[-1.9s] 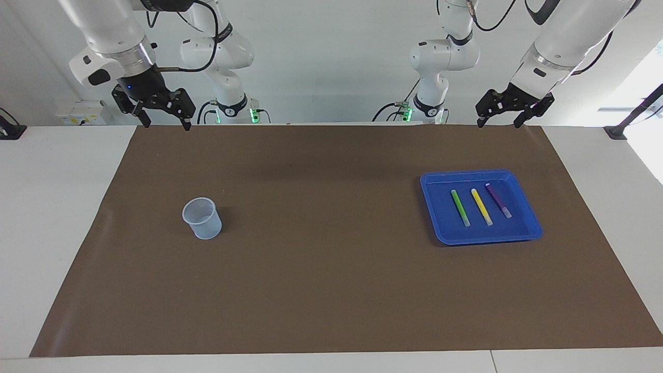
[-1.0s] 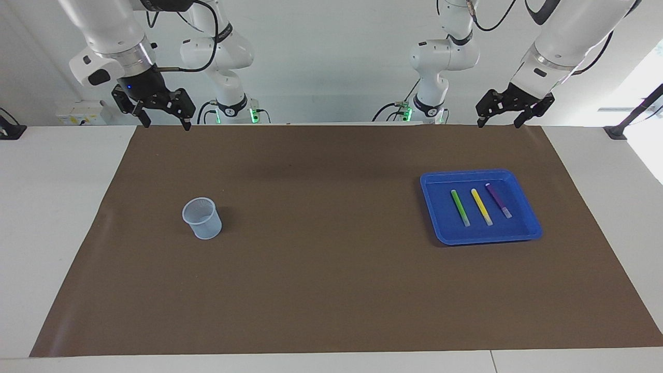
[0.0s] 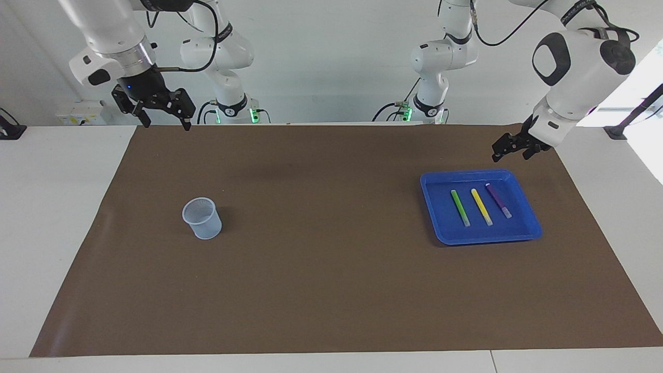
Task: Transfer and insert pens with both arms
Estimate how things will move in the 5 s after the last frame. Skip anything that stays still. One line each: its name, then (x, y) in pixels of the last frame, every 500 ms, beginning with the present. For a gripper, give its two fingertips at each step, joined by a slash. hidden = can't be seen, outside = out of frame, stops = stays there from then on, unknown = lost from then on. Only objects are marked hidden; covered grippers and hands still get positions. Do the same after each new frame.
purple pen: (498, 201) (498, 201) (498, 201) (498, 201) (498, 201) (498, 201) (502, 202) (493, 189) (467, 173) (399, 137) (356, 136)
robot's left gripper: (496, 159)/(524, 156) (495, 188)/(519, 185) (493, 201)/(515, 196) (493, 206)/(511, 201) (494, 207)/(507, 204) (500, 208)/(504, 207) (504, 210)/(508, 208) (500, 196)/(503, 195) (456, 170)/(457, 167) (396, 137)/(396, 133) (356, 142)/(356, 137)
robot's right gripper: (149, 124)/(187, 127) (149, 124)/(187, 127) (149, 124)/(187, 127) (151, 124)/(188, 127) (154, 124)/(191, 127) (158, 126)/(195, 127) (166, 125)/(201, 127) (177, 124)/(210, 127) (221, 130)/(239, 142) (273, 132)/(283, 152) (303, 124)/(312, 144)

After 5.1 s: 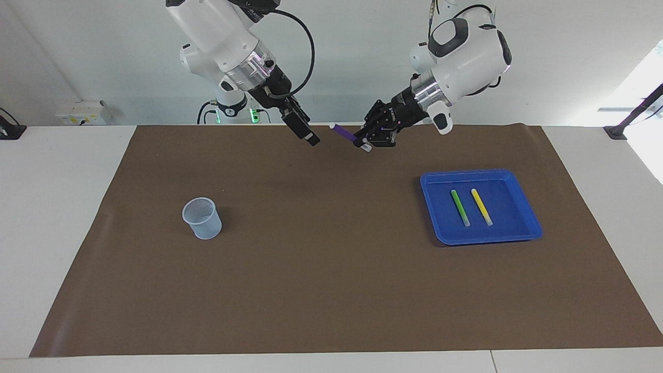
purple pen: (350, 138) (348, 140) (345, 139) (345, 139) (345, 139) (348, 142) (338, 149) (287, 164) (244, 172) (205, 187) (192, 202)
robot's left gripper: (356, 144)/(355, 139) (355, 149)/(353, 144) (353, 147)/(351, 142) (353, 147)/(351, 142) (353, 148)/(352, 143) (355, 149)/(353, 144) (360, 154)/(350, 130) (370, 158)/(358, 131) (412, 166)/(404, 142) (456, 169)/(464, 153) (481, 191)/(504, 186)
robot's right gripper: (307, 123)/(315, 142) (323, 122)/(334, 140) (328, 128)/(337, 145) (331, 129)/(340, 143) (335, 134)/(339, 140) (336, 135)/(339, 139) (331, 137)/(334, 141) (288, 156)/(292, 159) (214, 169)/(220, 171) (182, 184)/(189, 186) (184, 198)/(190, 199)

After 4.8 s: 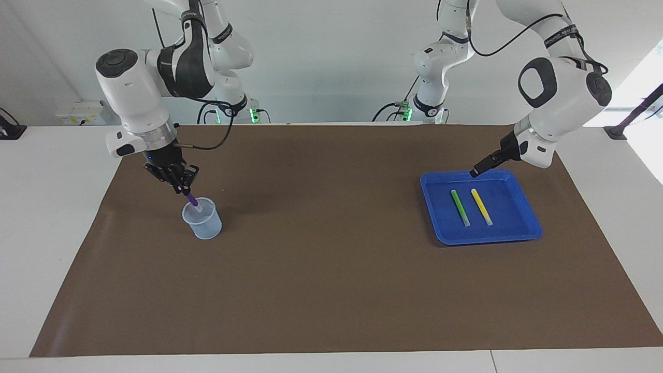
purple pen: (192, 199) (194, 206) (197, 212) (201, 214) (206, 215) (204, 224) stops
yellow pen: (482, 207) (482, 207) (482, 207) (482, 207) (482, 207) (484, 207) (492, 200) (477, 181) (429, 159) (387, 140) (342, 136)
robot's left gripper: (475, 178)/(495, 169) (480, 206)/(505, 205) (478, 208)/(503, 209) (477, 211)/(499, 211) (479, 212)/(493, 213) (483, 213)/(488, 213) (492, 206)/(496, 206) (477, 188)/(481, 186) (434, 169)/(436, 166) (387, 144)/(387, 140) (341, 143)/(341, 138)
robot's right gripper: (181, 193)/(187, 194) (184, 201)/(189, 202) (188, 204)/(193, 205) (179, 202)/(204, 206) (169, 191)/(201, 195) (151, 161)/(186, 166) (148, 141)/(184, 144) (148, 141)/(184, 144) (149, 141)/(186, 144) (153, 142)/(190, 144) (197, 146)/(230, 146)

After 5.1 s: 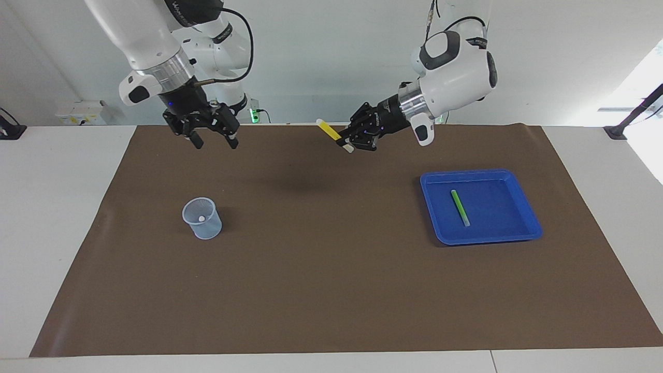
yellow pen: (335, 136) (326, 139) (325, 139) (326, 140) (326, 141) (326, 141) (306, 153) (248, 175) (209, 190) (200, 198) (203, 203)
robot's left gripper: (335, 144)/(335, 139) (329, 145)/(328, 140) (330, 146)/(328, 141) (330, 147)/(329, 143) (330, 148)/(329, 143) (330, 149)/(328, 144) (336, 156)/(328, 133) (372, 175)/(360, 149) (427, 186)/(421, 163) (461, 188)/(467, 173) (470, 195)/(493, 191)
robot's right gripper: (210, 145)/(242, 145) (267, 136)/(294, 138) (290, 135)/(318, 137) (301, 131)/(330, 133) (308, 136)/(327, 137) (316, 139)/(321, 139) (305, 146)/(311, 146) (238, 175)/(244, 175) (196, 190)/(203, 189) (194, 196)/(201, 195) (201, 203)/(207, 202)

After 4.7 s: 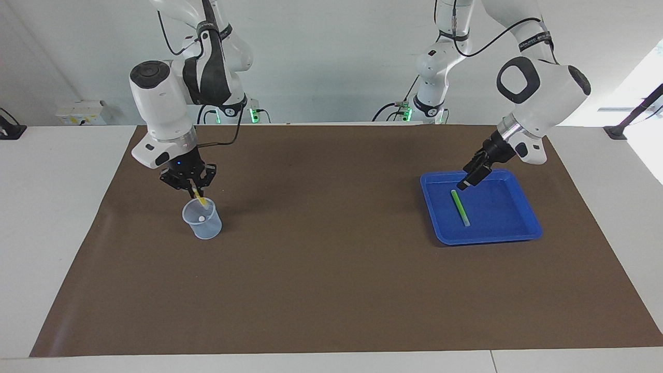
yellow pen: (201, 200) (205, 204) (208, 209) stops
green pen: (460, 208) (460, 208) (460, 208) (460, 208) (460, 208) (460, 208) (463, 207) (473, 195) (446, 172) (406, 147) (350, 137)
robot's left gripper: (466, 188)/(478, 177) (467, 202)/(492, 199) (452, 209)/(479, 210) (452, 211)/(474, 212) (452, 213)/(471, 214) (459, 214)/(464, 214) (461, 214)/(466, 214) (472, 201)/(477, 201) (449, 180)/(452, 177) (410, 155)/(410, 151) (354, 145)/(354, 140)
robot's right gripper: (196, 199)/(202, 199) (201, 203)/(209, 202) (185, 202)/(217, 199) (157, 186)/(194, 184) (148, 170)/(187, 169) (147, 164)/(187, 164) (145, 152)/(186, 152) (146, 148)/(185, 150) (143, 144)/(182, 146) (147, 141)/(186, 142) (183, 138)/(219, 136)

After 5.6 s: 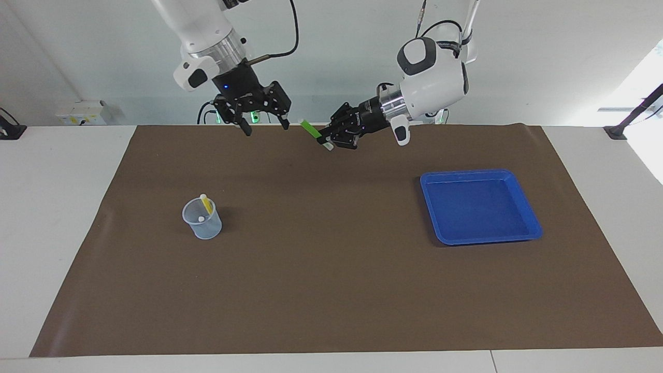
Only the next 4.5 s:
green pen: (316, 135) (312, 135) (311, 136) (312, 137) (308, 141) (253, 166) (204, 186) (189, 201) (189, 210) (192, 215)
robot's left gripper: (316, 142)/(316, 137) (313, 142)/(312, 137) (314, 144)/(313, 139) (315, 145)/(314, 140) (313, 149)/(309, 138) (323, 156)/(312, 131) (363, 171)/(359, 147) (386, 163)/(399, 146) (431, 166)/(451, 154) (473, 135)/(503, 129)
robot's right gripper: (259, 133)/(293, 127) (280, 135)/(314, 128) (290, 134)/(320, 127) (303, 137)/(310, 136) (299, 141)/(305, 140) (246, 165)/(253, 164) (196, 184)/(204, 183) (180, 200)/(188, 199) (183, 207)/(190, 206) (182, 214)/(190, 212)

